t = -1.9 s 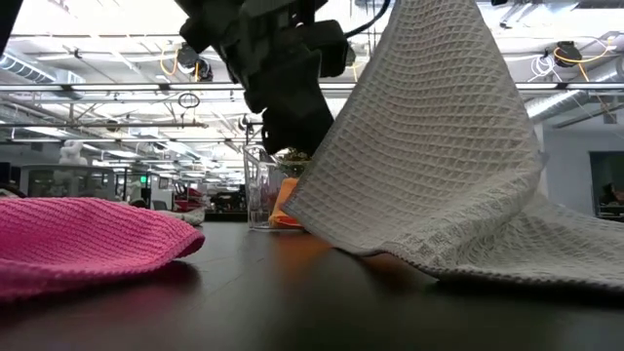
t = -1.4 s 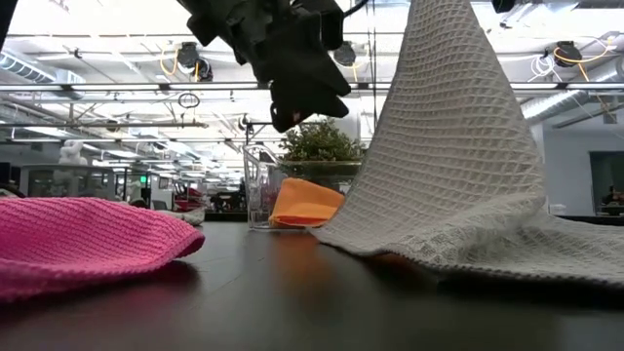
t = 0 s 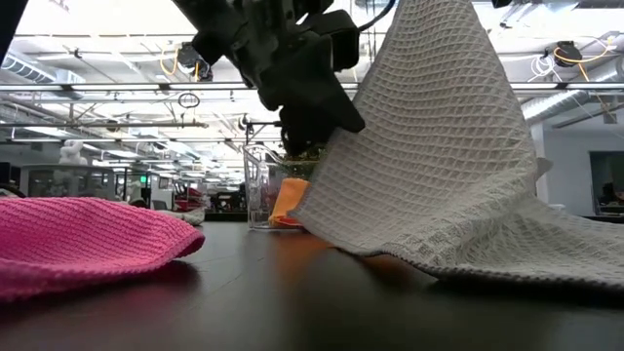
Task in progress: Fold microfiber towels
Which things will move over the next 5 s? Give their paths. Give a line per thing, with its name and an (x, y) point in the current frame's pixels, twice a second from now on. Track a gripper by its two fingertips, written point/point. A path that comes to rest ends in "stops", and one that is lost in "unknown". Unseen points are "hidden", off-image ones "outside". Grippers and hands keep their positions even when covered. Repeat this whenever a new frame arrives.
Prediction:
gray waffle-weave towel: (449, 170) (438, 166) (353, 133) (344, 112) (342, 111) (328, 115) (326, 117) (317, 119) (307, 139) (290, 185) (272, 219)
robot's left gripper: (358, 145)/(358, 126) (344, 121)/(344, 120) outside outside outside outside outside outside outside (141, 132)/(141, 131) (175, 181)/(176, 181)
robot's right gripper: outside outside outside outside outside outside outside outside outside (483, 105)/(483, 105) (453, 115)/(453, 115)

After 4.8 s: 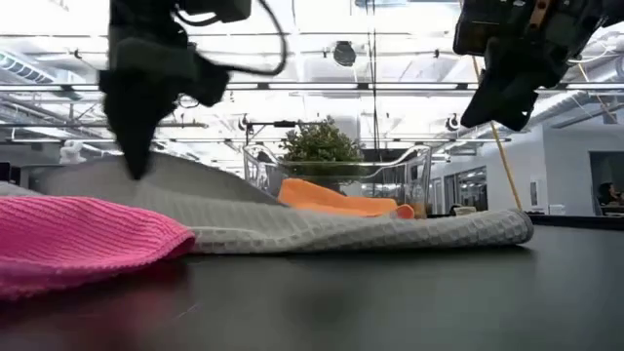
gray waffle-weave towel: (268, 217) (278, 222) (278, 222) (278, 222) (278, 222) (278, 223) (280, 223) (300, 218) (311, 221) (309, 233) (308, 235)
robot's left gripper: (140, 180)/(140, 180) (185, 182)/(186, 182) (179, 182)/(179, 181) (178, 182)/(179, 181) (178, 182)/(179, 181) (177, 182)/(178, 181) (177, 182)/(178, 181) (189, 181)/(190, 179) (220, 179)/(221, 178) (232, 179)/(233, 179) (223, 174)/(225, 173)
robot's right gripper: (464, 121)/(463, 121) (440, 130)/(440, 130) (409, 173)/(398, 175) (405, 193)/(382, 189) (406, 213)/(382, 208) (412, 234)/(391, 227) (393, 226)/(391, 226) (463, 177)/(463, 177) (482, 170)/(482, 170) (458, 172)/(456, 171) (455, 155)/(452, 157)

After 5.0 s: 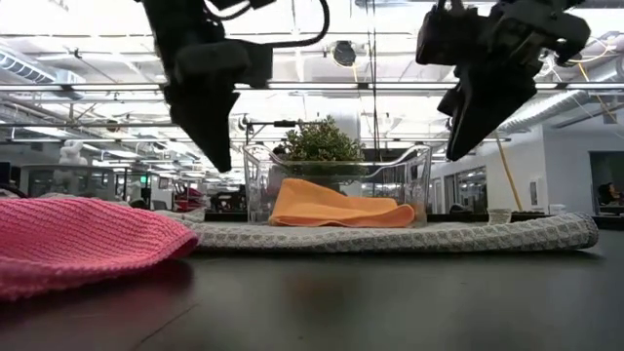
gray waffle-weave towel: (308, 235) (308, 235) (308, 235) (308, 235) (317, 235) (357, 237) (380, 237) (365, 240) (344, 244) stops
robot's left gripper: (223, 174)/(225, 173) (87, 171)/(88, 168) outside outside (53, 149)/(56, 149) (118, 153)/(122, 152) (225, 181)/(229, 179) (199, 248)/(203, 247) (169, 255)/(173, 252) (211, 220)/(215, 217) (196, 230)/(199, 229)
robot's right gripper: (455, 155)/(452, 157) (456, 167)/(456, 167) (456, 167)/(456, 167) (460, 167)/(460, 167) (458, 194)/(458, 194) (552, 243)/(552, 243) (512, 149)/(512, 149) (519, 203)/(519, 203) outside (556, 164)/(556, 165) (493, 185)/(490, 190)

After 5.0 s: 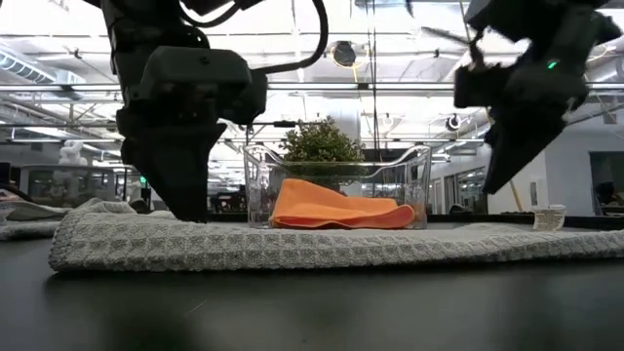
gray waffle-weave towel: (339, 244) (339, 244) (339, 244) (339, 244) (339, 244) (339, 244) (359, 242) (362, 242) (374, 240) (392, 238) (397, 238)
robot's left gripper: (196, 230)/(199, 229) (196, 230)/(199, 230) (197, 230)/(199, 230) (209, 229)/(211, 228) (209, 228)/(212, 228) (209, 228)/(212, 228) (208, 229)/(210, 228) (195, 232)/(196, 232) (222, 246)/(224, 245) (234, 244)/(236, 244) (235, 245)/(237, 244)
robot's right gripper: (493, 185)/(490, 190) (487, 227)/(486, 229) (491, 222)/(489, 224) (495, 216)/(496, 220) (488, 232)/(490, 237) (482, 238)/(486, 242) (504, 256)/(504, 256) (506, 249)/(506, 249) (497, 219)/(497, 219) (479, 181)/(479, 181) (509, 196)/(509, 197)

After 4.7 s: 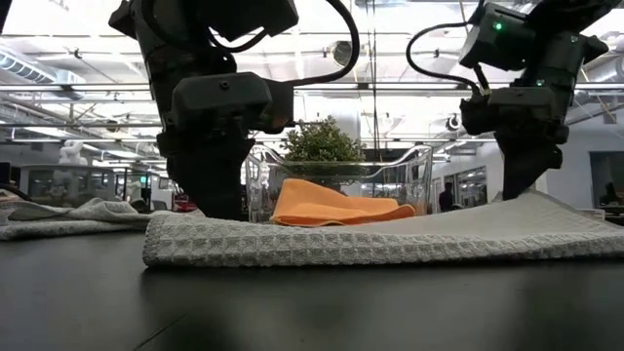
robot's left gripper: (233, 245)/(235, 244) (234, 245)/(236, 244) (238, 244)/(240, 244) (251, 241)/(253, 241) stops
robot's right gripper: (508, 197)/(508, 197) (509, 195)/(511, 199) outside outside outside outside outside (500, 60)/(504, 107) (436, 25)/(436, 53) (527, 168)/(530, 176) (521, 216)/(527, 221)

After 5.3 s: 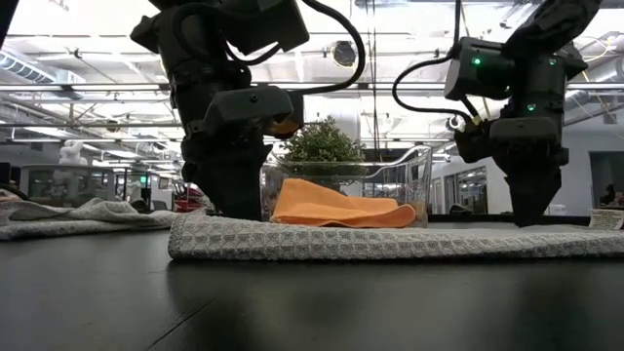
gray waffle-weave towel: (404, 241) (409, 238) (402, 240) (423, 233) (421, 233) (411, 235) (408, 237) (404, 238) (400, 240) (419, 230) (439, 220)
robot's left gripper: (250, 241)/(253, 241) (249, 241)/(251, 241) (236, 241)/(238, 241) (239, 244)/(239, 244) (256, 238)/(257, 238) stops
robot's right gripper: (548, 242)/(551, 244) (560, 254)/(562, 254) (558, 247)/(558, 247) (526, 199)/(526, 199) (477, 149)/(477, 149) (572, 199)/(574, 201) (588, 216)/(593, 222) (589, 243)/(597, 247) (575, 246)/(576, 246) (567, 227)/(567, 228) (513, 171)/(513, 171)

